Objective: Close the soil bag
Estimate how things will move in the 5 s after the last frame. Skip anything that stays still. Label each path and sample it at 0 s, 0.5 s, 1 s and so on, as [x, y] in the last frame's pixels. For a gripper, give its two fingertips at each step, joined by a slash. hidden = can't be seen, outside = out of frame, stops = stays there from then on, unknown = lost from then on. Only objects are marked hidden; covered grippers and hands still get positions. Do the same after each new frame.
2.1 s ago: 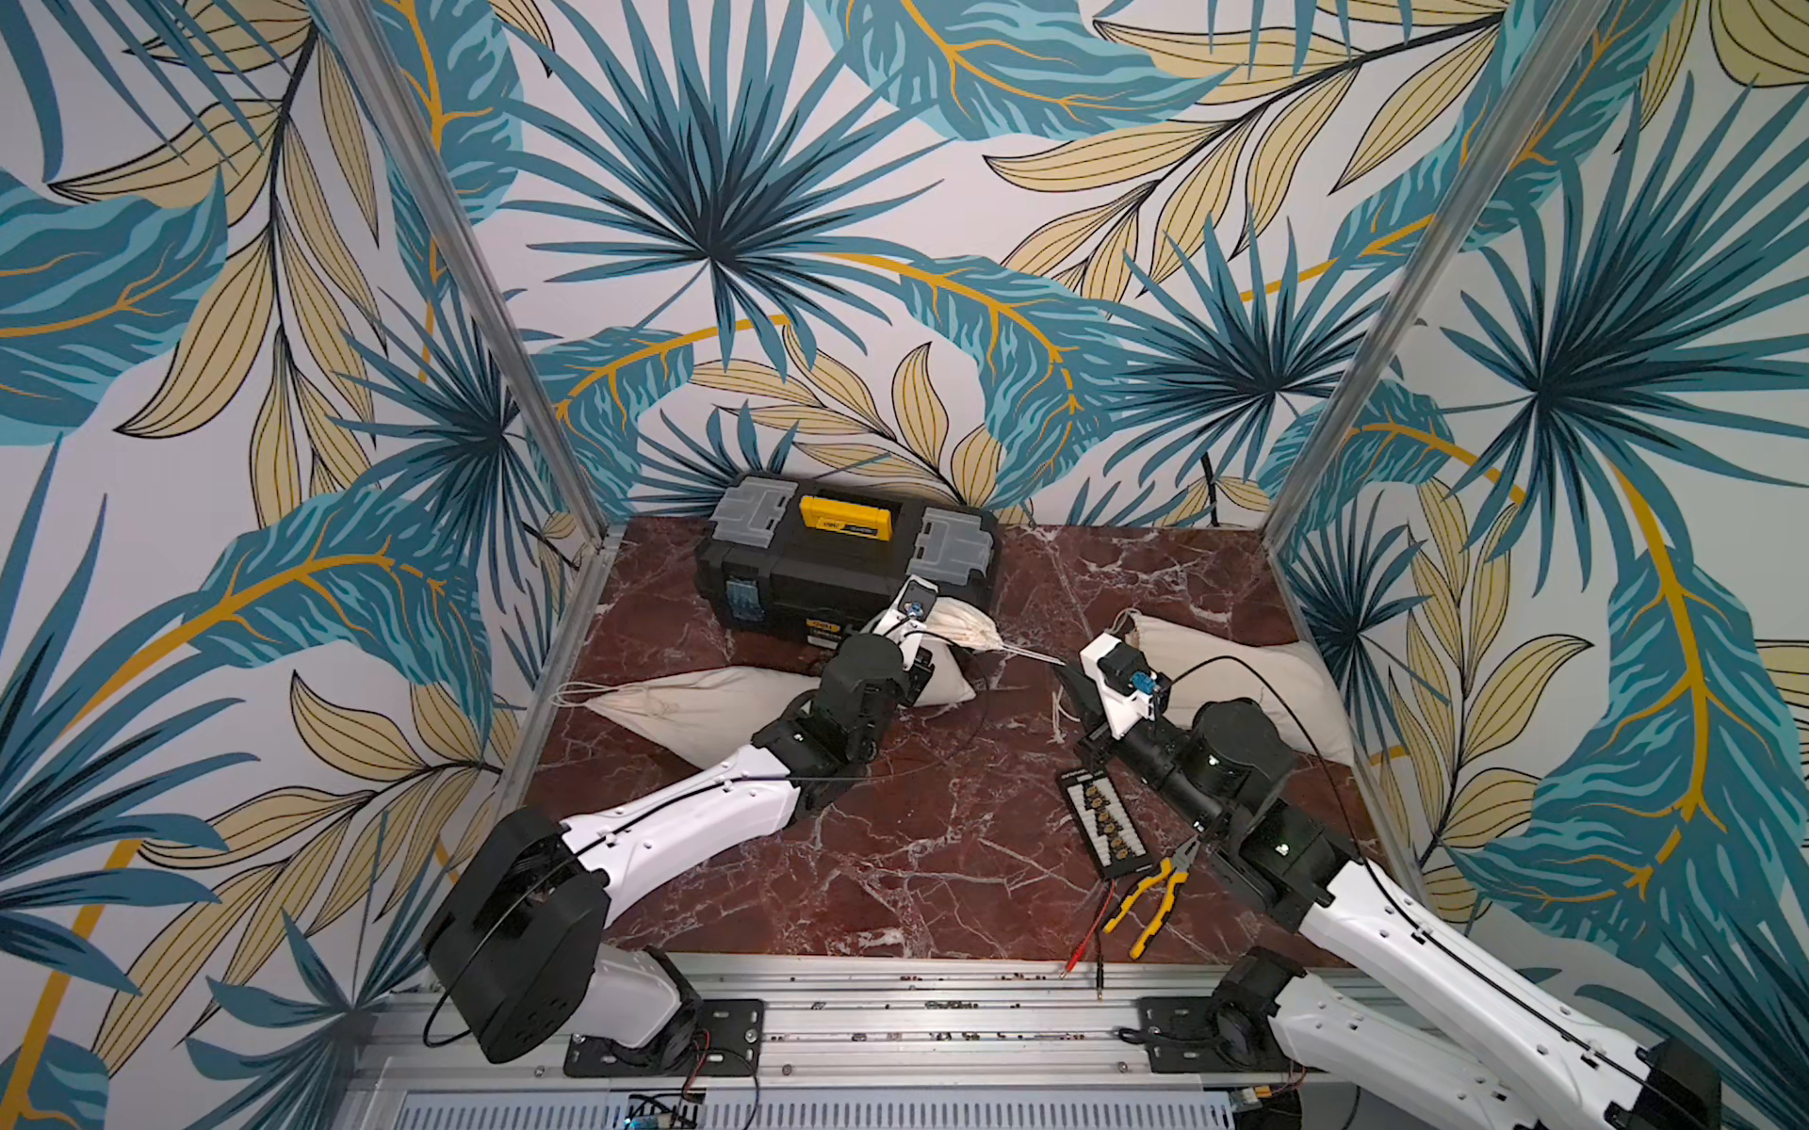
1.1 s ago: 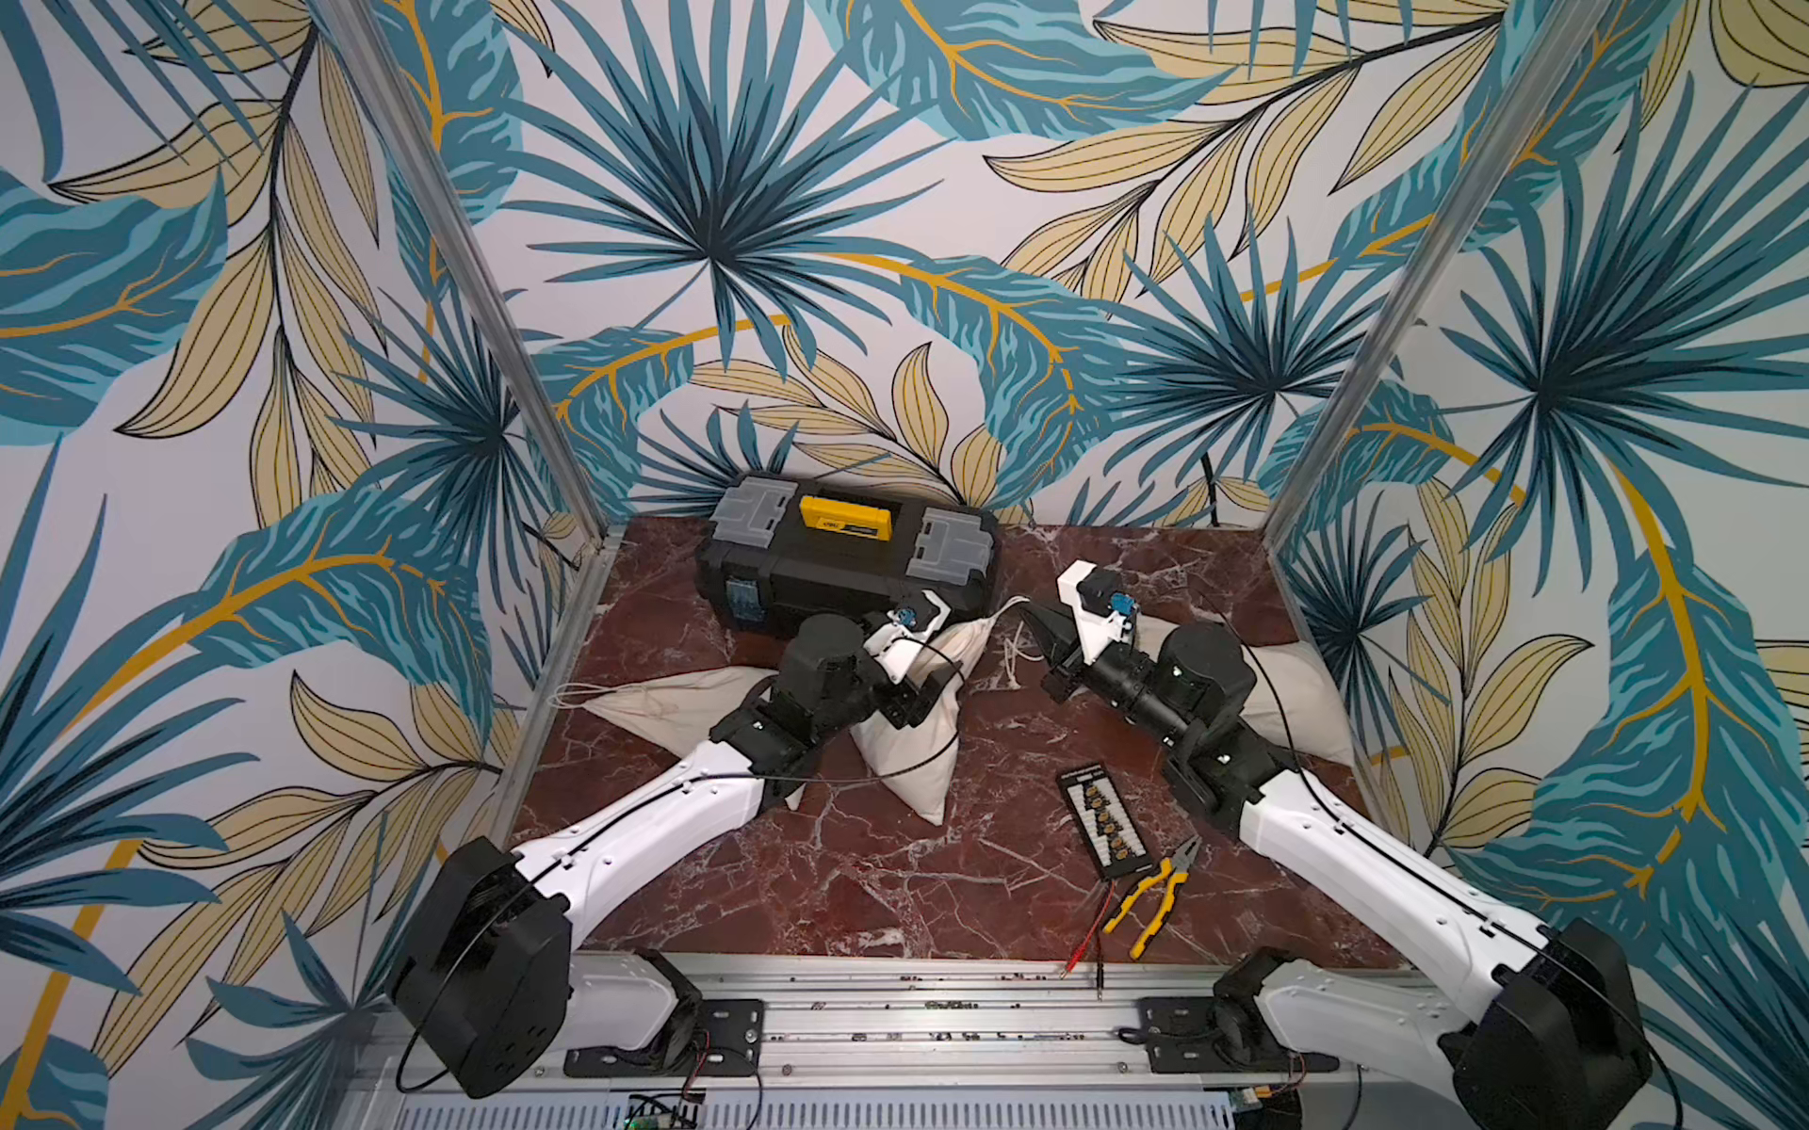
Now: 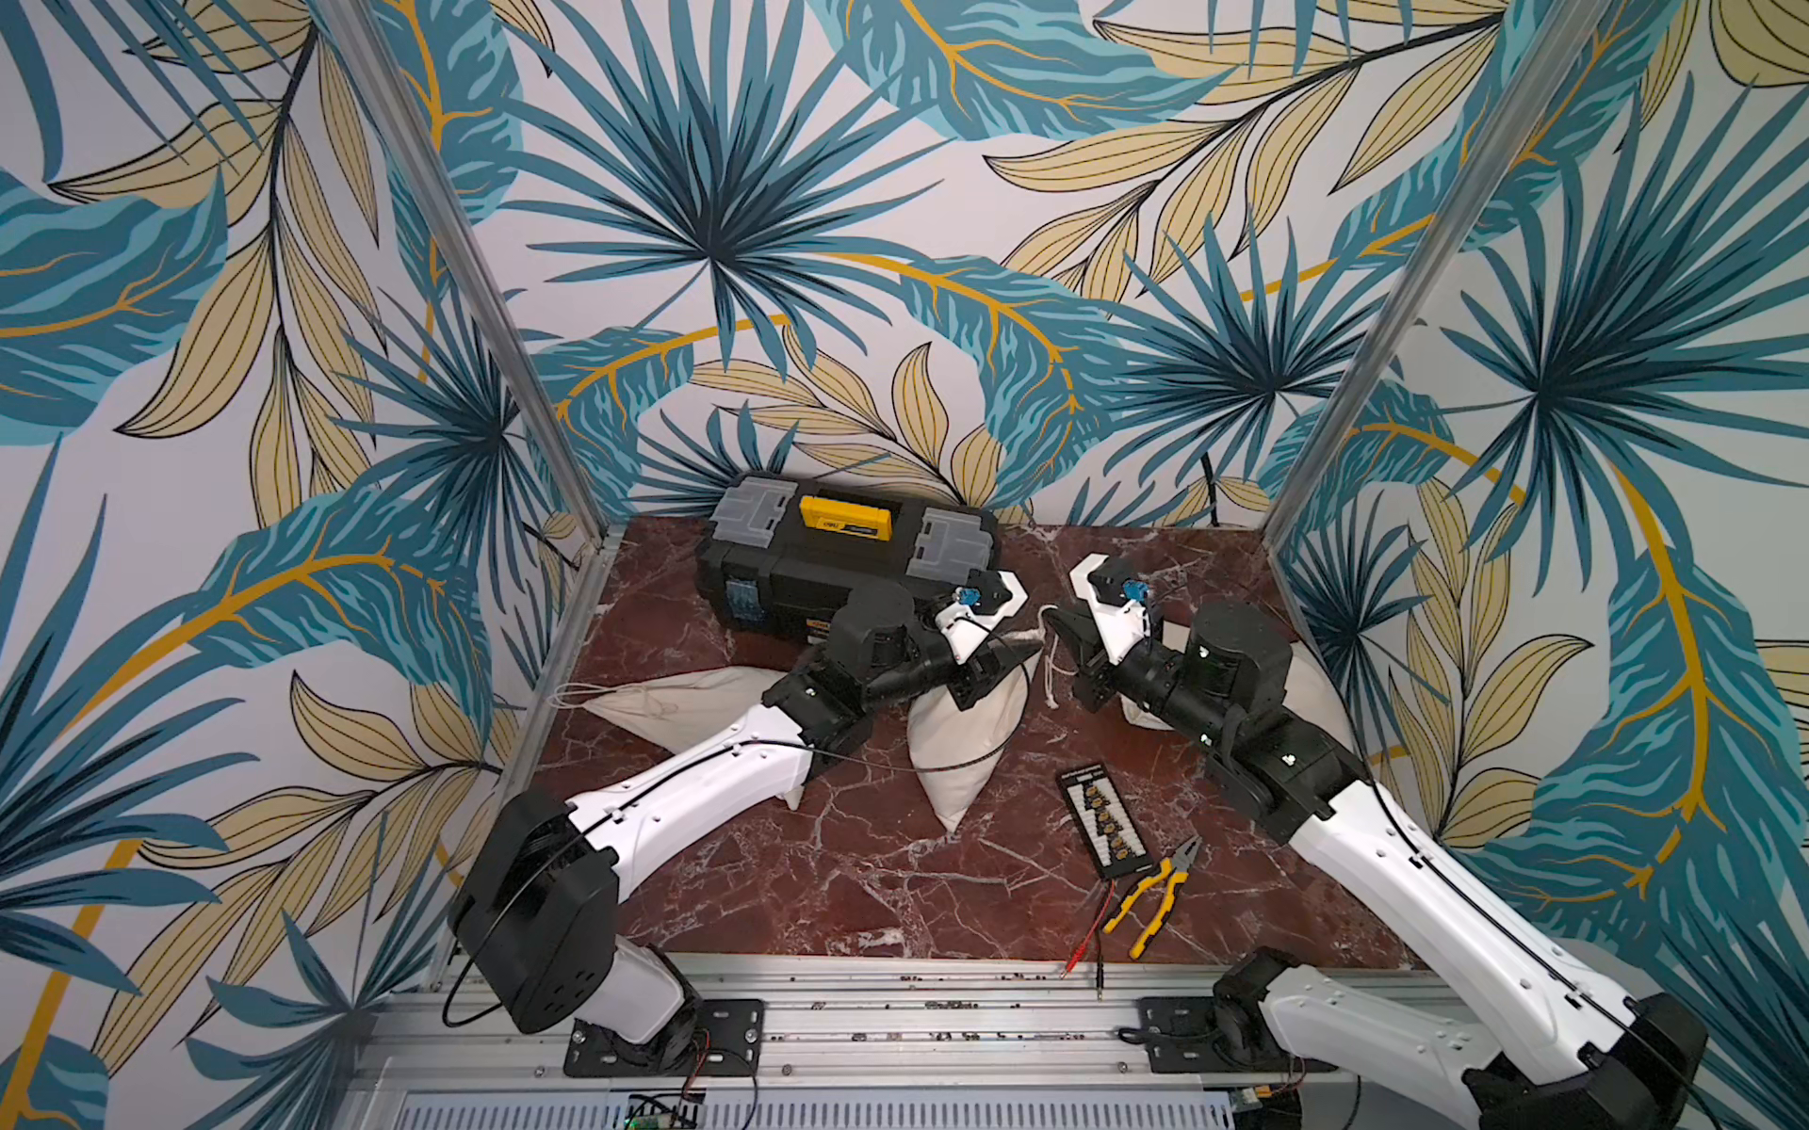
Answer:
cream drawstring cloth bag: [964, 732] [965, 731] [973, 730] [982, 731] [975, 724] [920, 659] [790, 666] [662, 718] stops
cream drawstring cloth bag: [1238, 686] [1238, 686] [1238, 686] [1238, 686] [1238, 686] [1238, 686] [1238, 686] [1238, 686] [1238, 686] [1231, 685] [1110, 672]
robot's left gripper: [1022, 618]/[1040, 647] [1042, 622]/[1049, 633] [1038, 620]/[1041, 623] [1035, 633]/[1038, 635] [1013, 630]/[1021, 637] [849, 630]/[852, 631] [705, 634]/[705, 634] [615, 676]/[671, 668] [685, 625]/[768, 625] [832, 649]/[901, 675] [951, 627]/[1015, 668]
robot's right gripper: [1044, 611]/[1045, 610] [1041, 612]/[1043, 611] [1085, 634]/[1086, 633] [1087, 648]/[1089, 648] [1084, 652]/[1086, 651] [1086, 648]/[1087, 647] [986, 649]/[987, 648] [983, 618]/[1030, 589] [1099, 603]/[1161, 580] [1129, 622]/[1131, 621] [1102, 526]/[1103, 525]

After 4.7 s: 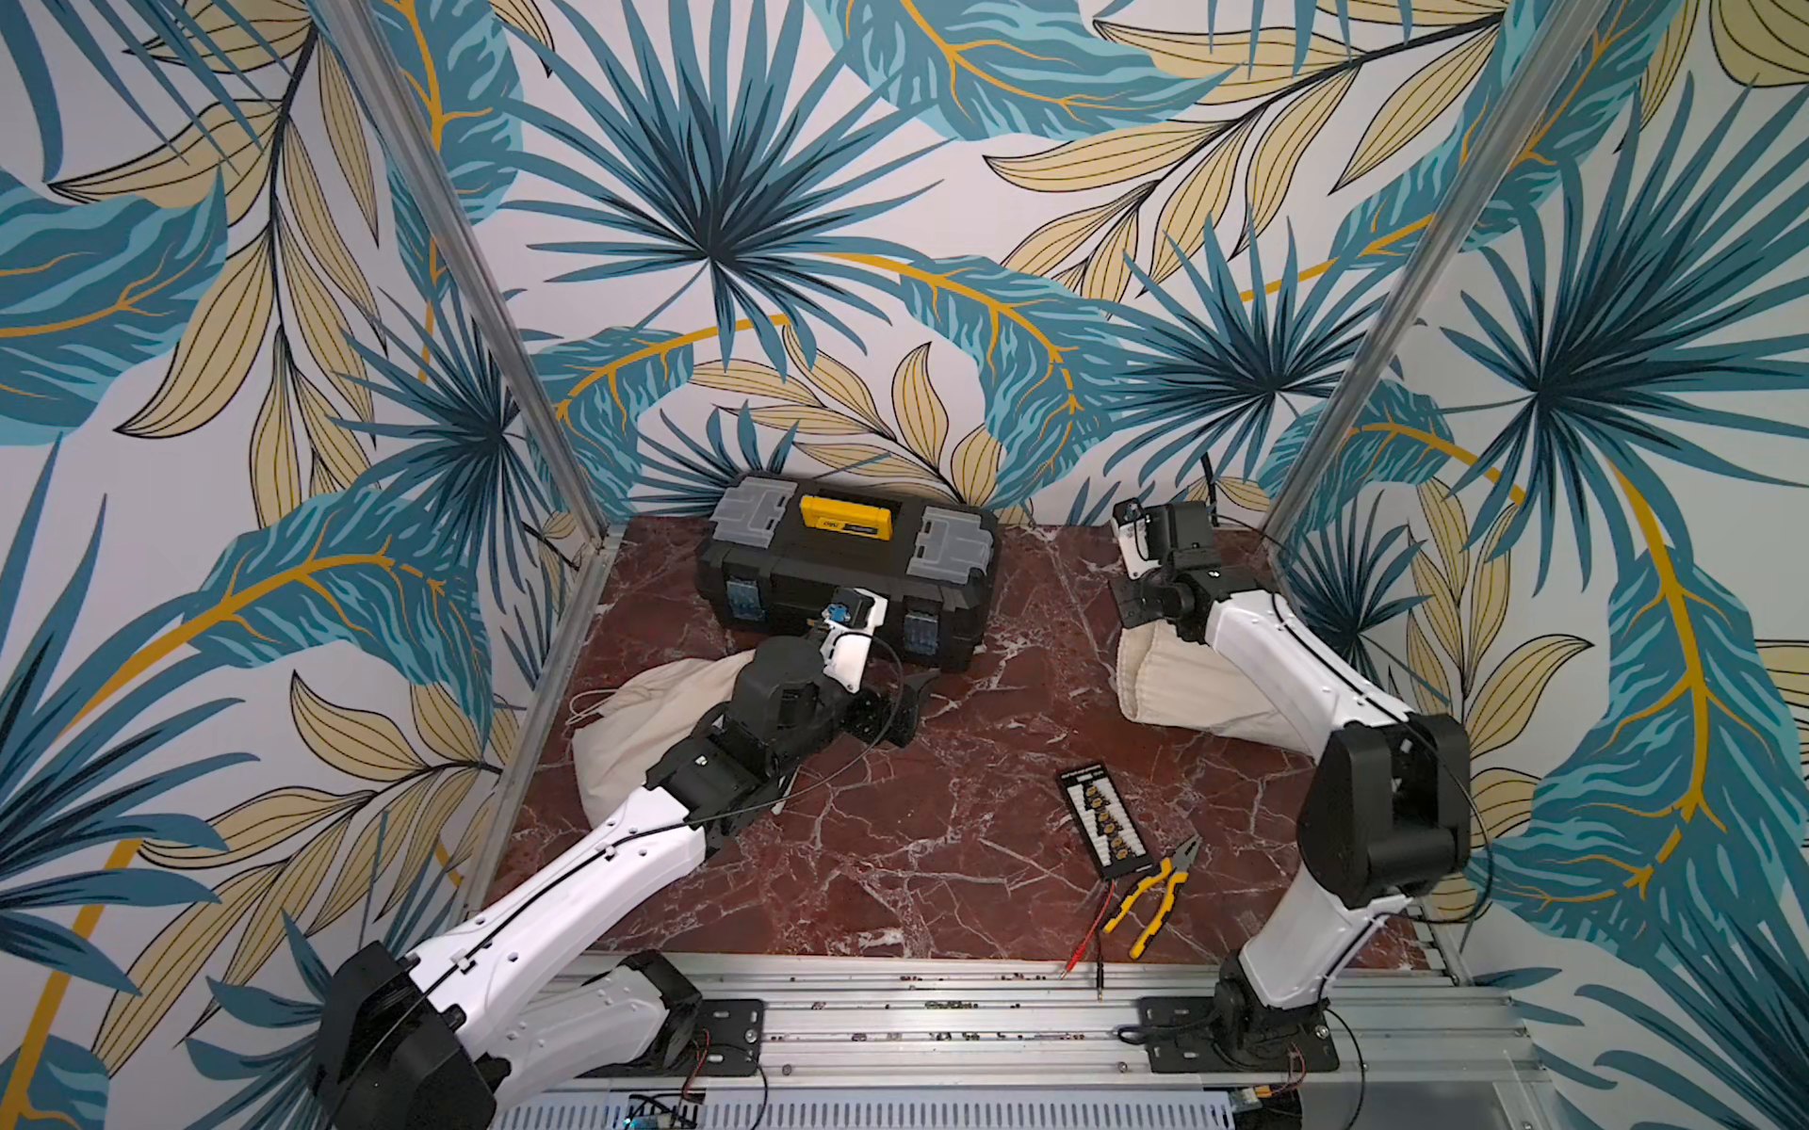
cream drawstring cloth bag: [1215, 681] [1040, 667] [1014, 677] [983, 672] [930, 692] [906, 708] stops
robot's left gripper: [871, 644]/[938, 677] [977, 624]/[1041, 663] [930, 605]/[1003, 631] [952, 630]/[953, 630] [904, 618]/[905, 618] [901, 622]/[901, 622] [897, 627]/[898, 628] [898, 628]/[899, 628] [890, 628]/[891, 629] [880, 606]/[920, 644] [963, 579]/[1000, 625]
robot's right gripper: [1134, 589]/[1135, 588] [1058, 537]/[1059, 536] [1001, 551]/[1003, 550] [1007, 562]/[1008, 561] [997, 573]/[1025, 553] [1014, 694]/[1055, 650] [998, 680]/[1040, 624] [989, 644]/[1014, 608] [1031, 611]/[1033, 609] [1008, 575]/[1009, 574] [990, 575]/[992, 574]

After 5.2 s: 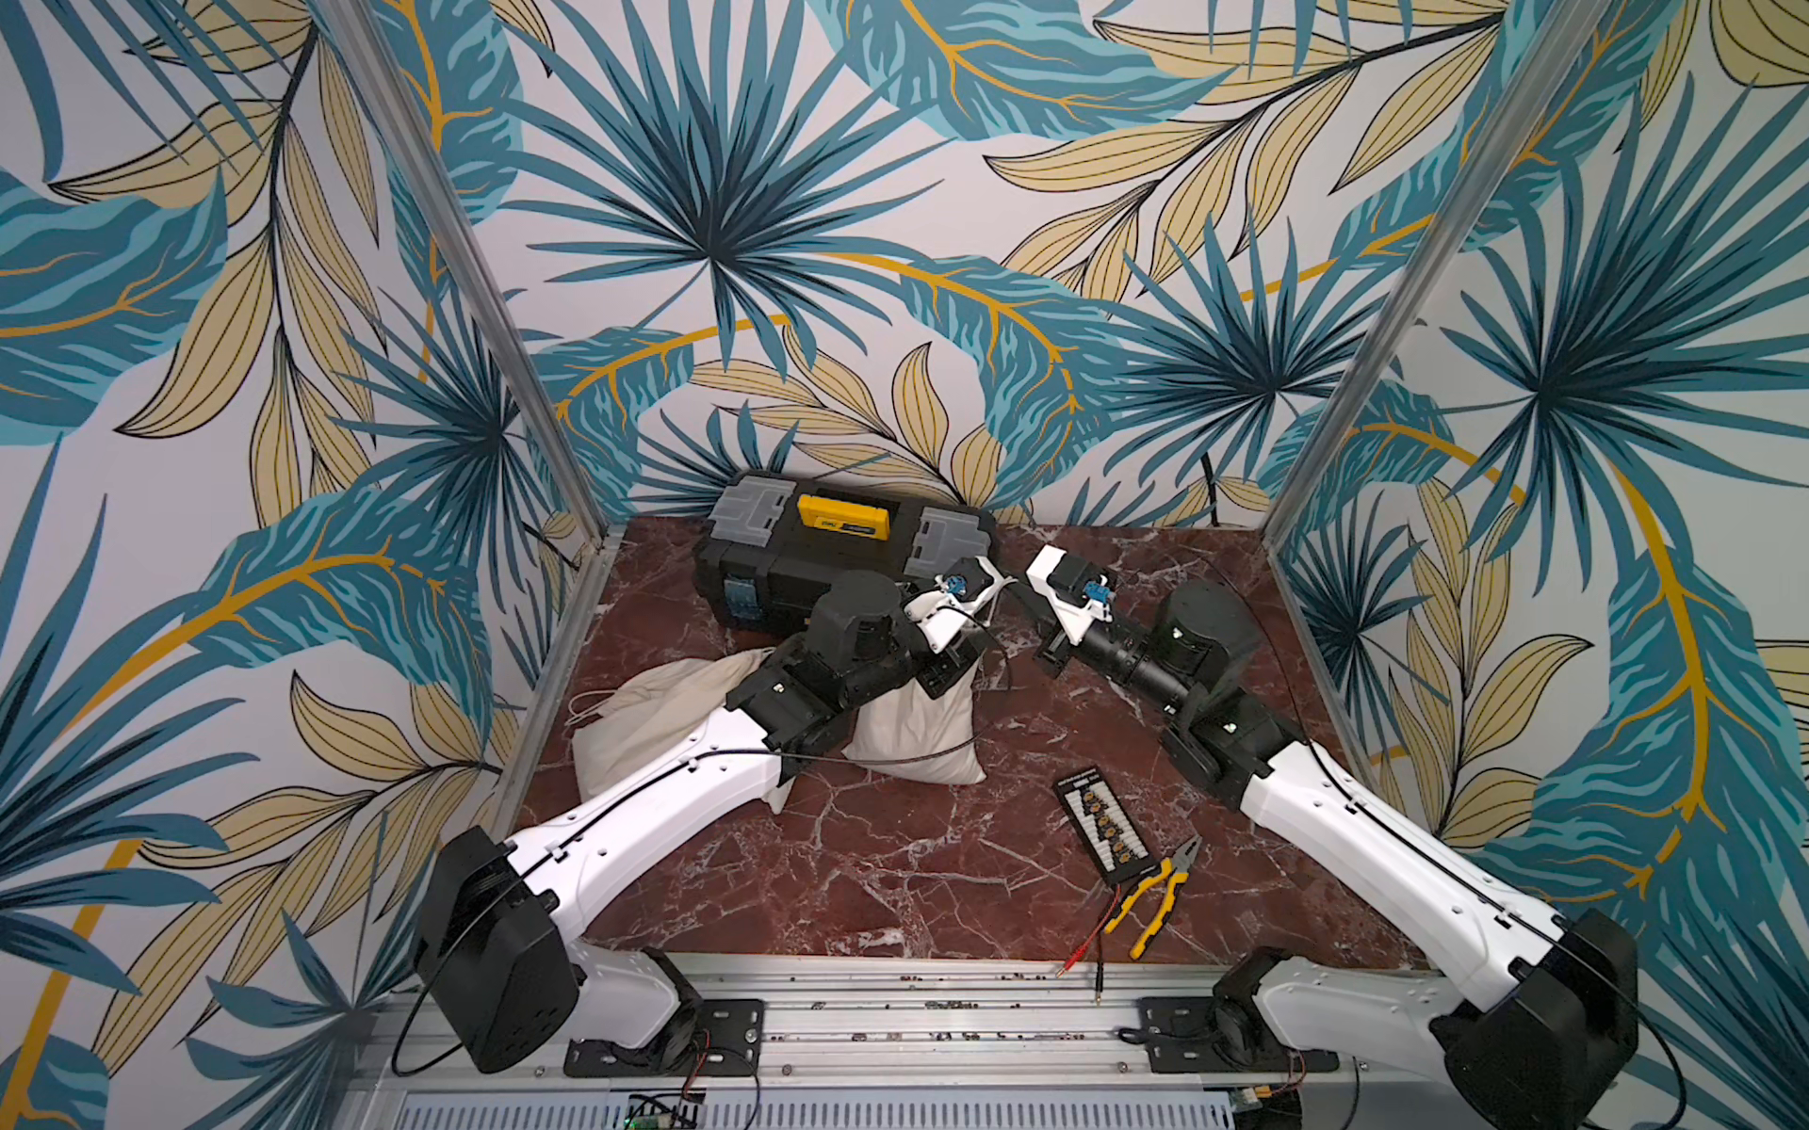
cream drawstring cloth bag: [916, 709] [919, 703] [908, 702] [881, 713] [858, 723] [866, 693] [870, 691] [884, 697] [894, 700] [889, 698] [879, 701]
robot's left gripper: [974, 597]/[1001, 631] [957, 602]/[960, 604] [924, 610]/[928, 612] [831, 627]/[838, 631] [835, 618]/[852, 623] [829, 619]/[832, 619] [814, 642]/[830, 647] [904, 609]/[951, 647] [966, 591]/[999, 621] [931, 582]/[937, 585] [876, 602]/[892, 606]
robot's right gripper: [993, 576]/[995, 574] [1050, 615]/[1051, 613] [1101, 658]/[1103, 657] [1024, 638]/[1026, 637] [1046, 623]/[1048, 622] [1085, 644]/[1086, 643] [1053, 600]/[1055, 599] [1043, 547]/[1044, 546] [1048, 557]/[1050, 556] [1103, 610]/[1104, 609] [1118, 633]/[1119, 631]

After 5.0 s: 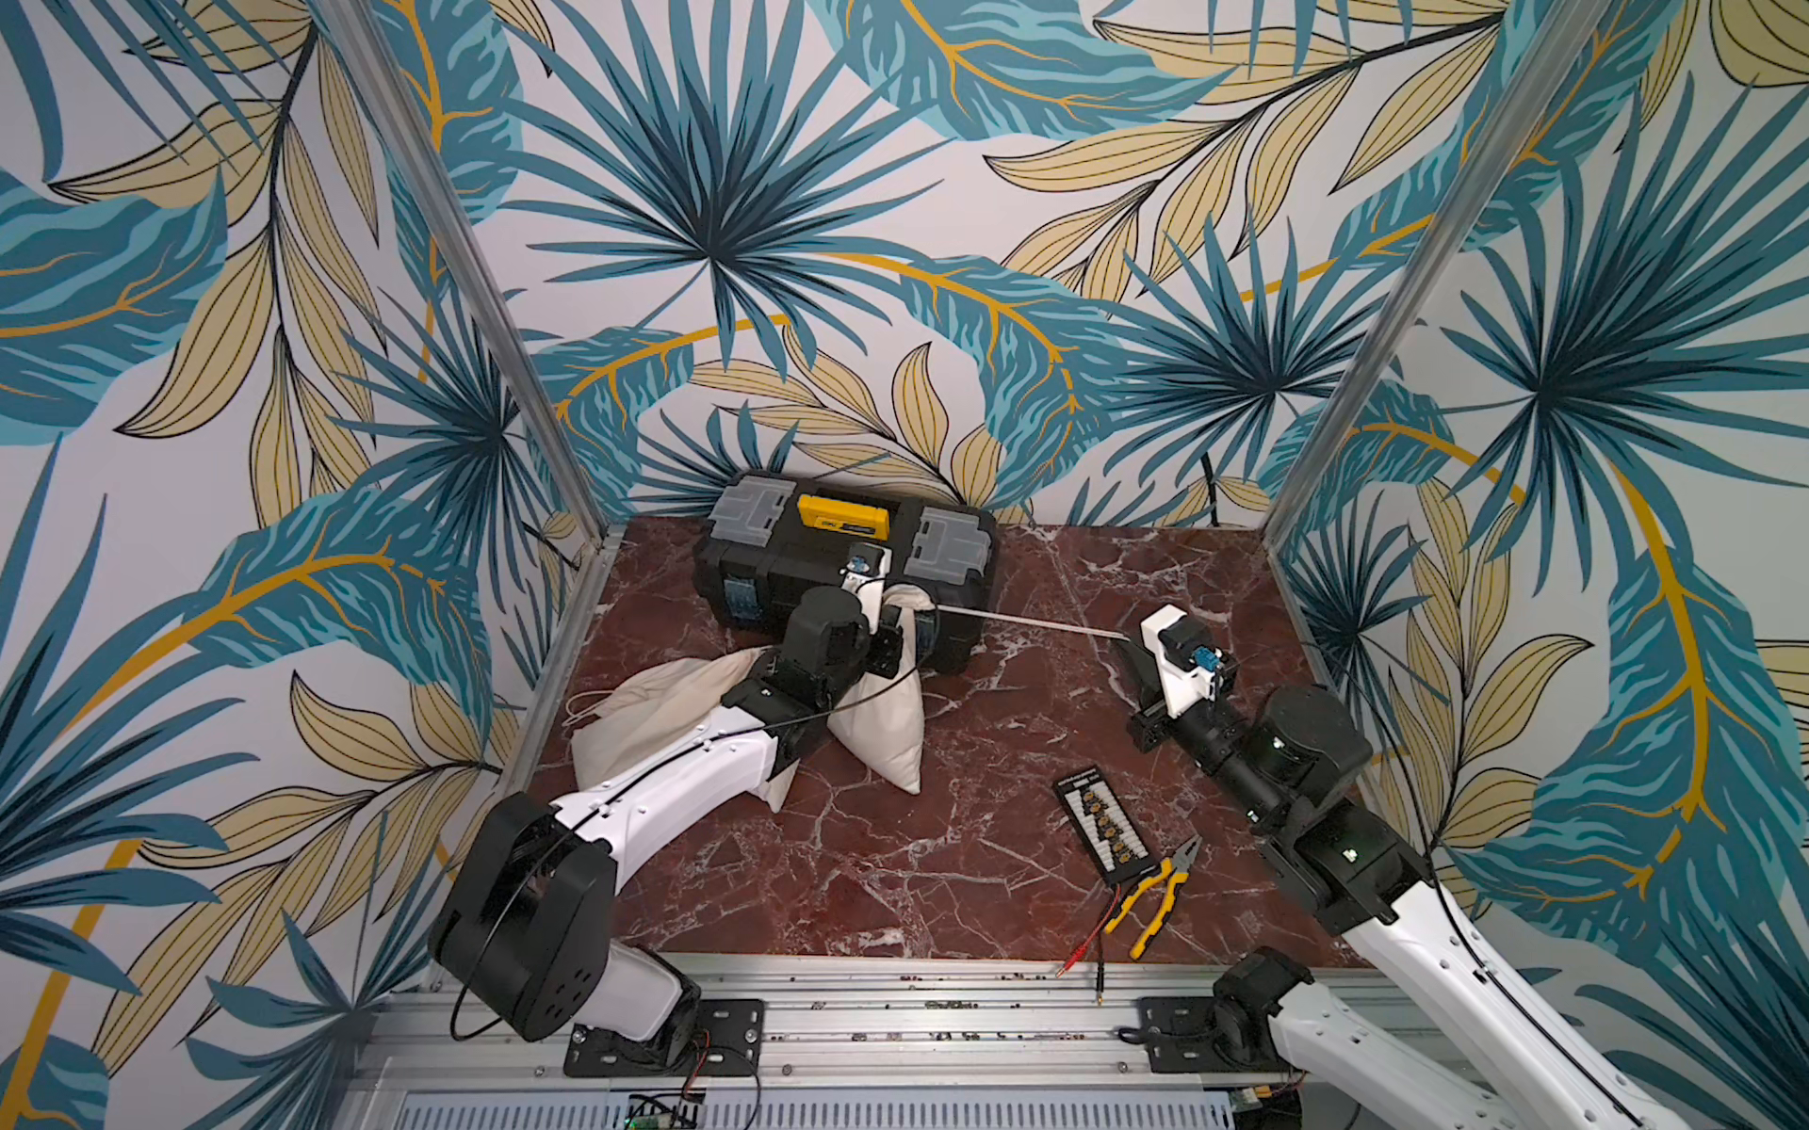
cream drawstring cloth bag: [879, 701] [856, 672] [868, 709] [893, 714] [919, 719] [912, 715] [889, 706] [865, 706] [888, 732] [933, 729] [924, 733]
robot's left gripper: [876, 602]/[892, 606] [814, 621]/[818, 622] [836, 656]/[860, 664] [988, 635]/[1027, 680] [1015, 630]/[1016, 630] [955, 627]/[968, 634] [899, 641]/[900, 642] [860, 643]/[862, 644] [875, 676]/[900, 687] [940, 651]/[982, 687] [1009, 637]/[1037, 672]
robot's right gripper: [1118, 633]/[1119, 631] [1117, 636]/[1118, 635] [1078, 591]/[1080, 590] [1072, 588]/[1073, 587] [1113, 603]/[1115, 602] [1152, 637]/[1154, 636] [1177, 638]/[1179, 638] [1148, 645]/[1150, 644] [1079, 665]/[1080, 665] [1086, 617]/[1087, 617] [1092, 584]/[1093, 583]

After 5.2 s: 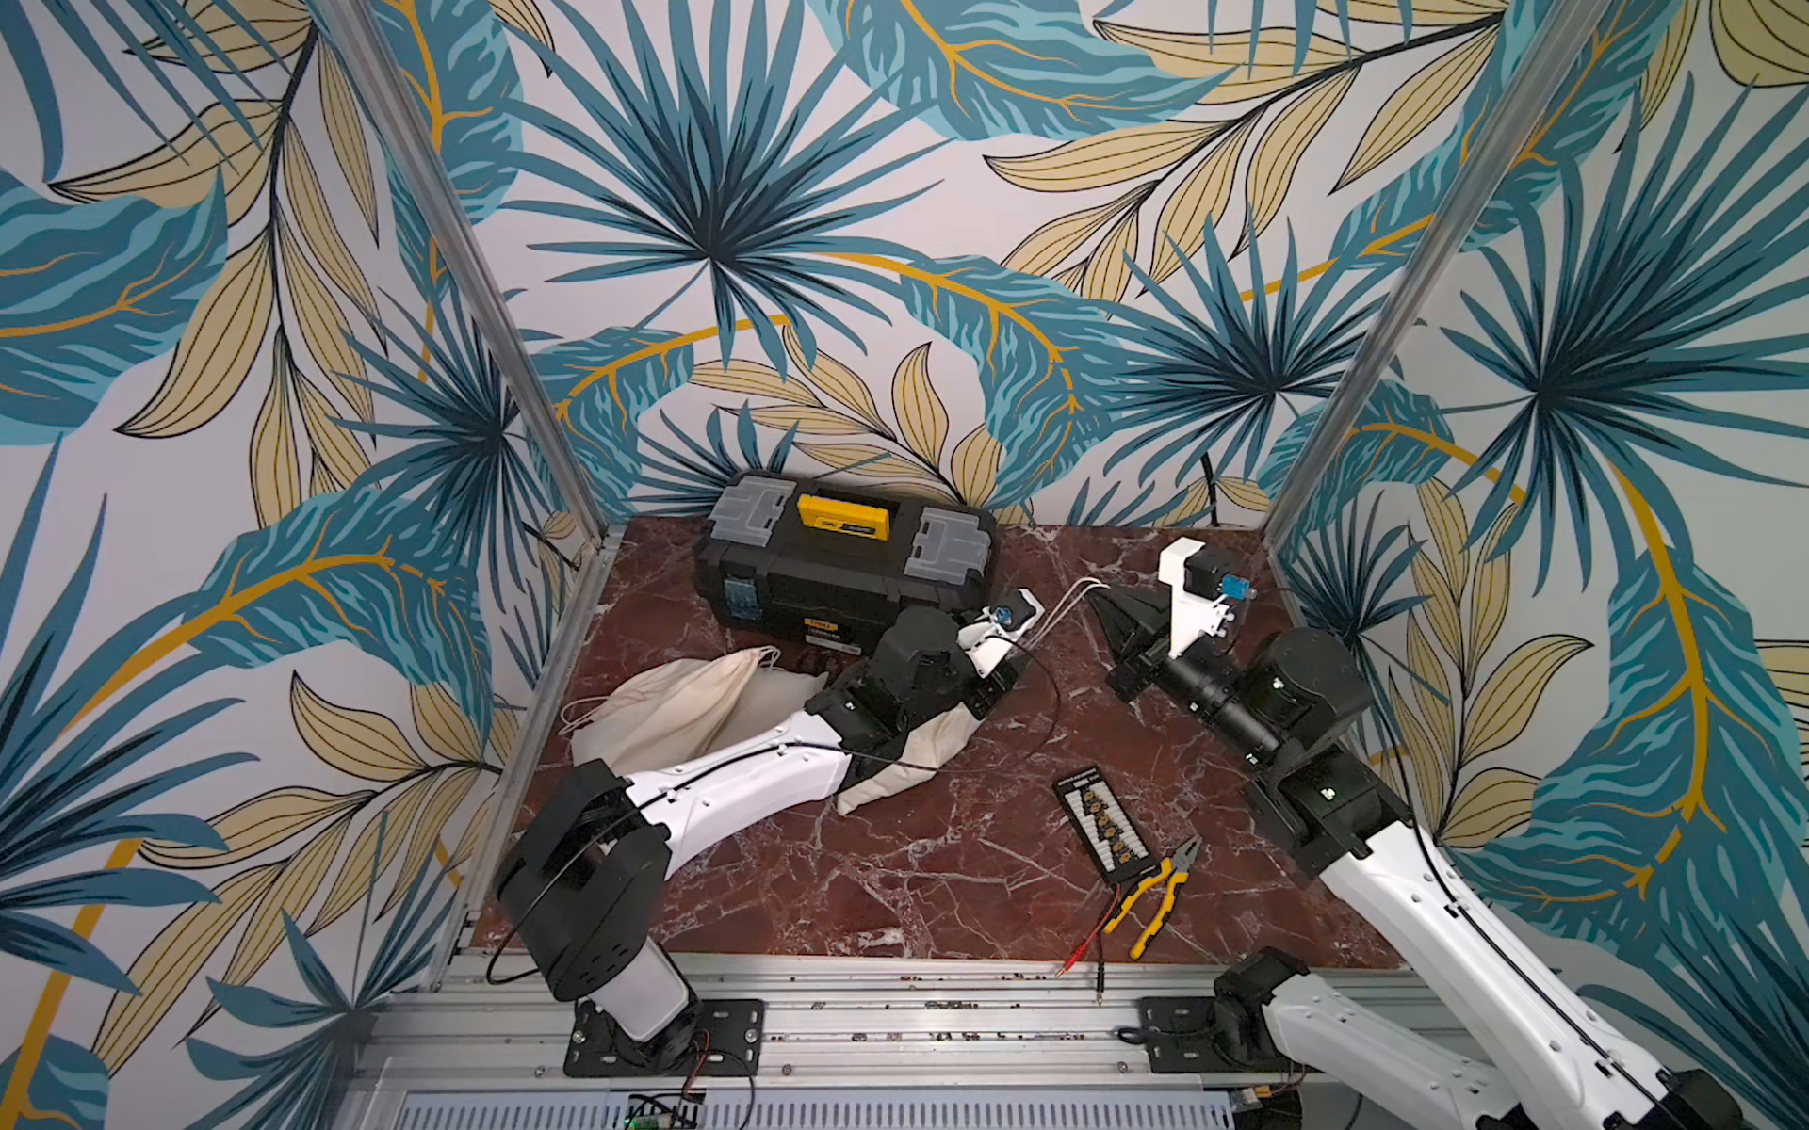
robot's left gripper: [1011, 626]/[1034, 653] [1029, 651]/[1034, 658] [1021, 656]/[1024, 659] [1022, 651]/[1024, 652] [997, 654]/[1003, 657] [968, 650]/[978, 655] [933, 667]/[944, 672] [896, 674]/[961, 705] [676, 677]/[753, 667] [683, 686]/[755, 688] [675, 662]/[746, 662]
robot's right gripper: [1084, 585]/[1085, 585] [1080, 585]/[1082, 584] [1115, 608]/[1116, 608] [1158, 649]/[1160, 648] [1158, 661]/[1160, 660] [1155, 662]/[1157, 661] [1116, 660]/[1118, 660] [1125, 646]/[1198, 651] [1189, 672]/[1264, 694] [1204, 677]/[1279, 696] [1193, 667]/[1266, 679]

